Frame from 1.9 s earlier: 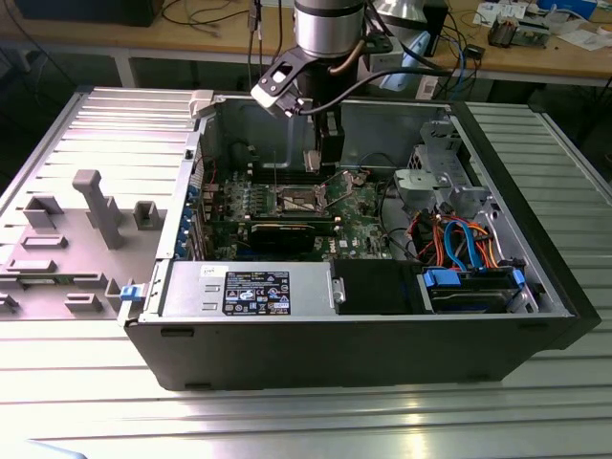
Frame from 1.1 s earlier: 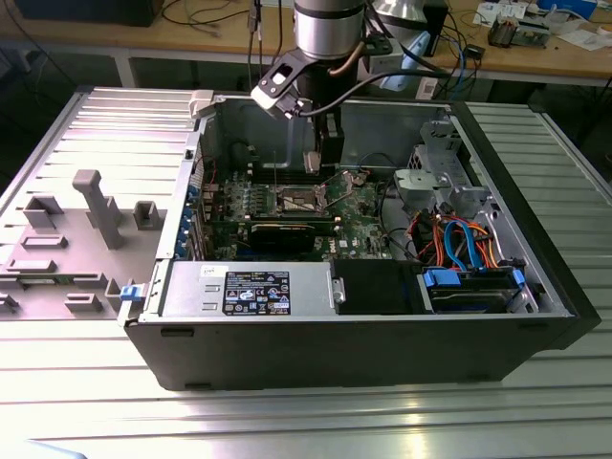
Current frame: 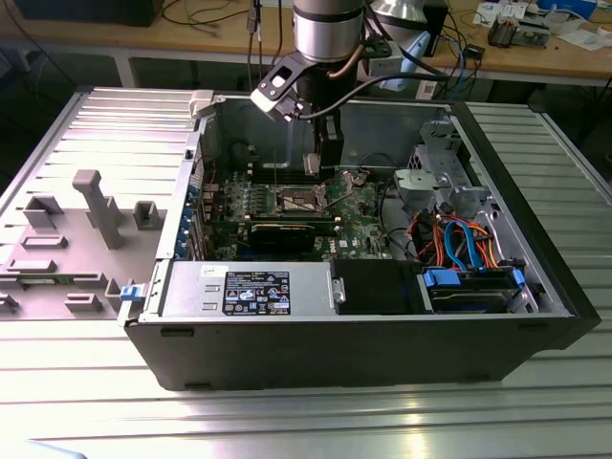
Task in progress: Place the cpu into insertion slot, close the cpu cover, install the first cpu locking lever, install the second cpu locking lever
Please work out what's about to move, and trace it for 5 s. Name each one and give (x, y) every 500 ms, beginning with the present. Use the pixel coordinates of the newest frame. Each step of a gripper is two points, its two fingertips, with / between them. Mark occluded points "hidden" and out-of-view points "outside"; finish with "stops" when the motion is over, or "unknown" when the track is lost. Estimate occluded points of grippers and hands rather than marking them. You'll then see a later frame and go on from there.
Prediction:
square silver CPU chip: (318, 164) (318, 165) (318, 166) (318, 166) (318, 168) (318, 168) (318, 169) (318, 169) (318, 171) (317, 175) (315, 178)
gripper: (326, 176)/(322, 157) (326, 177)/(322, 157) (325, 177)/(322, 158) (325, 178)/(322, 158) (325, 178)/(322, 159) (325, 179)/(321, 160) (325, 179)/(321, 160) (325, 179)/(321, 160) (324, 183)/(320, 164) (323, 187)/(320, 168) (321, 190)/(319, 171)

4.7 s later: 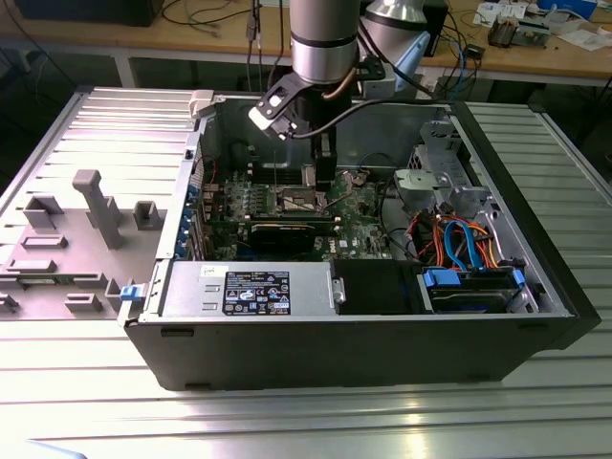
square silver CPU chip: (317, 176) (315, 179) (313, 182) (311, 185) (310, 187) (309, 187) (308, 186) (306, 186) (303, 187) stops
gripper: (322, 189)/(320, 169) (319, 192)/(317, 172) (315, 194)/(313, 175) (314, 198)/(313, 178) (313, 199)/(313, 180) (313, 198)/(312, 179) (313, 197)/(311, 178) (310, 196)/(308, 177) (308, 197)/(307, 179) (304, 199)/(302, 181) (304, 200)/(302, 181)

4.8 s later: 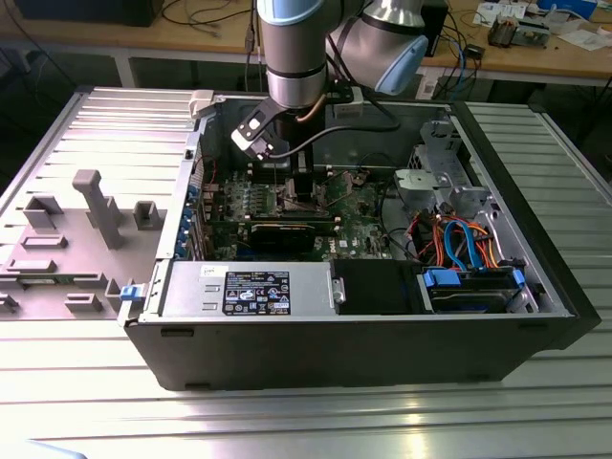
gripper: (304, 200)/(302, 181) (304, 200)/(302, 181) (303, 200)/(302, 182) (303, 203)/(301, 184) (302, 206)/(300, 187) (301, 208)/(300, 190) stops

